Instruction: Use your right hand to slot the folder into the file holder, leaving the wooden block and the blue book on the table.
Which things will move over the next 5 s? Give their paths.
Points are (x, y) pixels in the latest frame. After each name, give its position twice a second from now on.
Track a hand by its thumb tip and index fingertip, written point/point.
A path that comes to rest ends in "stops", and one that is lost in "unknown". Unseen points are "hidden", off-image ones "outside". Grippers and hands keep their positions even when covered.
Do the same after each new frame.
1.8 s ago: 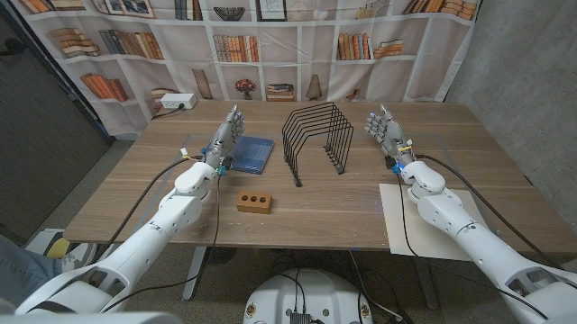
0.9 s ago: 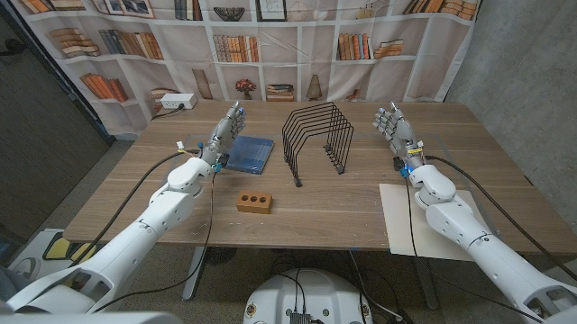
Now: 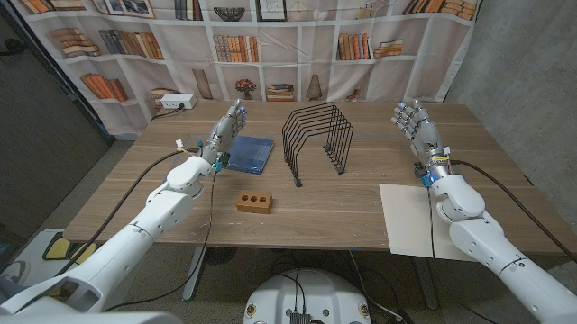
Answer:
left robot hand: (239, 99)/(243, 108) (239, 99)/(243, 108) (238, 97)/(243, 105) (239, 95)/(243, 104) (238, 94)/(242, 103) (238, 93)/(242, 102) (242, 88)/(246, 97) (245, 87)/(248, 96) (246, 87)/(249, 96) (243, 83)/(246, 91) (239, 80)/(243, 88)
right robot hand: (416, 101)/(401, 104) (424, 108)/(407, 111) (431, 117)/(412, 118) (442, 128)/(423, 128) (453, 140)/(435, 138) (462, 151)/(445, 149) (466, 162)/(450, 158) (469, 171)/(457, 165) (470, 180)/(467, 170) (471, 196)/(477, 182) (460, 213)/(477, 191)

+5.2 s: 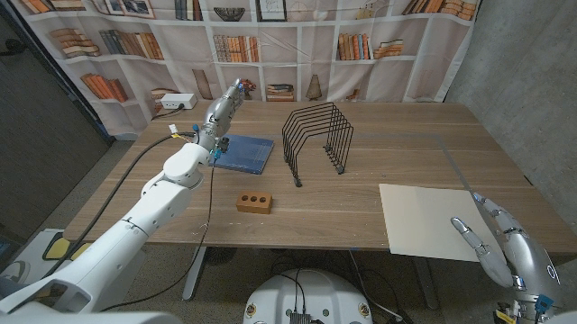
left robot hand: (238, 79)/(242, 87) (235, 76)/(238, 84) (232, 74)/(236, 82) (231, 74)/(235, 82) (230, 74)/(234, 81) (230, 74)/(233, 81) (228, 72)/(232, 79) (226, 70)/(230, 76) stops
right robot hand: (453, 219)/(475, 194) (443, 232)/(471, 201) (437, 244)/(464, 203) (438, 254)/(458, 213) (438, 263)/(452, 223) (439, 270)/(449, 231) (444, 270)/(449, 232) (445, 267)/(446, 233) (444, 260)/(441, 232) (446, 257)/(436, 236) (447, 248)/(437, 233)

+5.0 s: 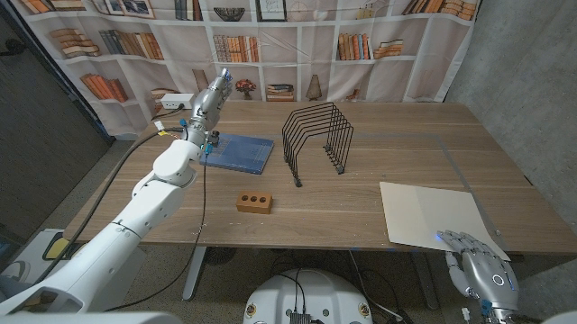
manila folder: (437, 220) (433, 212) (427, 202) (424, 186) (432, 163) (441, 141) (448, 126) (435, 108) (418, 99) (402, 96) (385, 94)
left robot hand: (225, 68)/(228, 76) (224, 70)/(228, 77) (223, 74)/(226, 81) (219, 77)/(225, 84) (217, 77)/(222, 84) (217, 78)/(222, 84) (222, 79)/(227, 85) (226, 82)/(232, 88) (228, 84)/(234, 90) (226, 86)/(232, 91) (225, 87)/(230, 93)
right robot hand: (447, 248)/(437, 233) (449, 234)/(439, 227) (452, 219)/(442, 211) (454, 195)/(444, 189) (465, 171)/(455, 165) (477, 147)/(468, 141) (486, 122)/(479, 118) (474, 100)/(468, 93) (457, 87)/(451, 80) (439, 82)/(433, 75) (421, 78)/(416, 72)

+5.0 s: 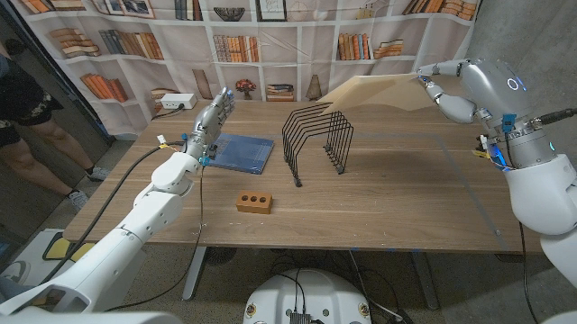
manila folder: (385, 94) (375, 98) (364, 103) (357, 104) (354, 101) (346, 96) (339, 95) (339, 93) (344, 95) (349, 98) (347, 101)
right robot hand: (421, 78)/(416, 72) (410, 81)/(405, 74) (399, 83)/(393, 76) (392, 83)/(386, 76) (390, 78)/(384, 71) (382, 72)/(376, 64) (374, 68)/(368, 61) (372, 67)/(367, 61) (378, 73)/(372, 67) (384, 79)/(378, 72) (382, 82)/(376, 74)

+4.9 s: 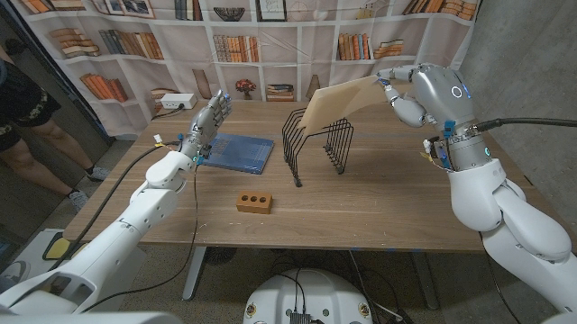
manila folder: (348, 101) (344, 103) (345, 103) (347, 103) (347, 103) (345, 105) (343, 107) (338, 109) (335, 109) (332, 111) (331, 115)
right robot hand: (382, 81)/(377, 74) (379, 84)/(373, 76) (377, 84)/(373, 77) (379, 88)/(375, 81) (379, 89)/(376, 82) (377, 90)/(376, 83) (375, 92)/(373, 84) (367, 91)/(366, 84) (359, 90)/(359, 82) (350, 90)/(352, 81) (341, 93)/(345, 82)

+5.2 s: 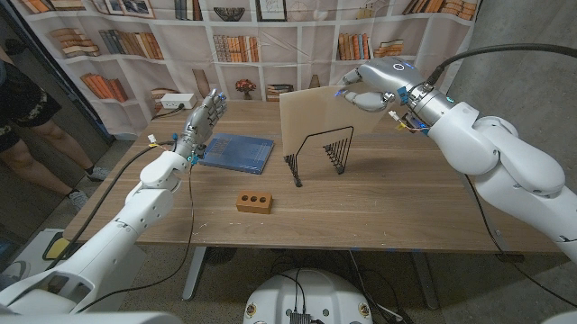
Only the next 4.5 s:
manila folder: (330, 116) (327, 120) (330, 123) (330, 127) (330, 130) (330, 134) (330, 137) (329, 139) stops
right robot hand: (337, 94)/(343, 82) (333, 95)/(336, 86) (334, 98)/(337, 87) (333, 102)/(337, 91) (332, 106)/(336, 95) (332, 109)/(334, 100) (332, 113)/(333, 104) (330, 117)/(333, 107) stops

